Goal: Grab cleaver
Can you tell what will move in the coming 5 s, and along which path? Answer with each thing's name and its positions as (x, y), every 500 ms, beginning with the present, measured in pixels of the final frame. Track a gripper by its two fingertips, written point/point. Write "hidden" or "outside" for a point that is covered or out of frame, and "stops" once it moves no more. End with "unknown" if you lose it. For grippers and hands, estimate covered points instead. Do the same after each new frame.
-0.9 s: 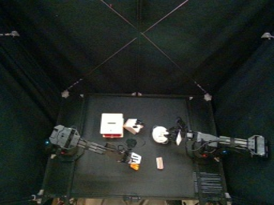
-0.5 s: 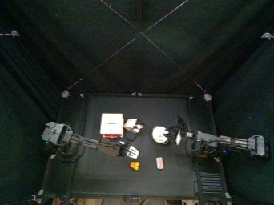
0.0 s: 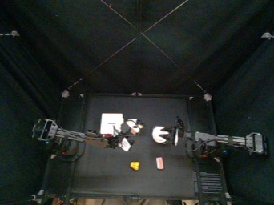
left gripper: (132, 146)/(134, 141) (122, 139)/(123, 133) (118, 134)/(118, 127) (115, 134)/(115, 128) (113, 134)/(113, 128) stops
right gripper: (159, 135)/(161, 130) (150, 134)/(152, 129) (143, 132)/(144, 126) (140, 131)/(140, 125) (137, 130)/(136, 123) (134, 128)/(135, 122) stops

